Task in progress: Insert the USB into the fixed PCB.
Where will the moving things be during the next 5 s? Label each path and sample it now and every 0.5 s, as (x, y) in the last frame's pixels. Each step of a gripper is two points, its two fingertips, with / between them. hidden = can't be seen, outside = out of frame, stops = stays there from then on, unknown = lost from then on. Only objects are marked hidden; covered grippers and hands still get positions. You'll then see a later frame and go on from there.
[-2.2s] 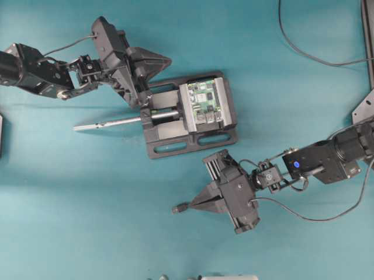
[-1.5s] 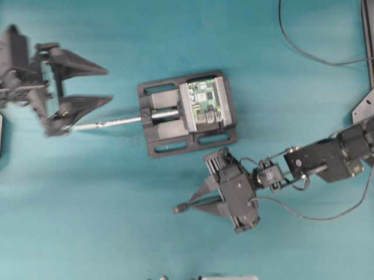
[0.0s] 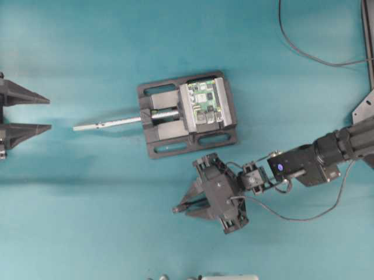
black USB cable plug: (180, 208) (180, 209) (180, 203) (180, 190) (193, 177) (204, 158) (216, 155) (225, 149) (224, 146) (221, 139) (221, 135)
right gripper: (180, 204)/(185, 214) (180, 206)/(182, 213) (181, 199)/(182, 206) (182, 186)/(182, 194) (196, 175)/(194, 181) (209, 157)/(204, 163) (221, 155)/(215, 160) (229, 150)/(222, 154) (229, 147)/(221, 150) (226, 141)/(218, 144) (226, 136)/(218, 139)

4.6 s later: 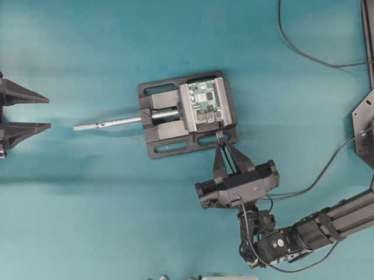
black USB cable plug: (220, 138) (221, 134) (222, 130) (221, 126) stops
right gripper: (225, 139)/(217, 142) (226, 135)/(218, 138) (226, 131)/(218, 134) (225, 128)/(218, 130) (225, 127)/(217, 129) (225, 126)/(217, 129) (225, 126)/(217, 128) (225, 125)/(217, 127) (225, 124)/(217, 126) (225, 122)/(216, 124) (224, 121)/(216, 123)

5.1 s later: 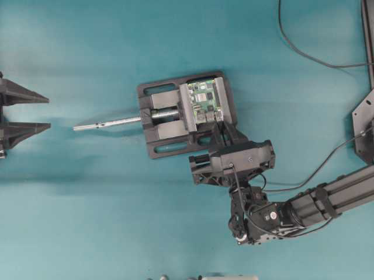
right gripper: (224, 121)/(216, 123) (224, 120)/(216, 123) (224, 120)/(216, 123) (224, 120)/(216, 123) (224, 120)/(216, 123) (224, 120)/(216, 123) (226, 122)/(213, 125) (228, 123)/(209, 128) (235, 123)/(212, 129) (252, 108)/(233, 117) (272, 84)/(263, 102)

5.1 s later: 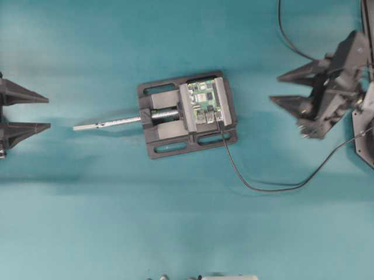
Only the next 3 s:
right gripper: (277, 79)/(269, 98) (298, 91)/(296, 111) (305, 115)/(307, 132) (307, 124)/(310, 141) stops

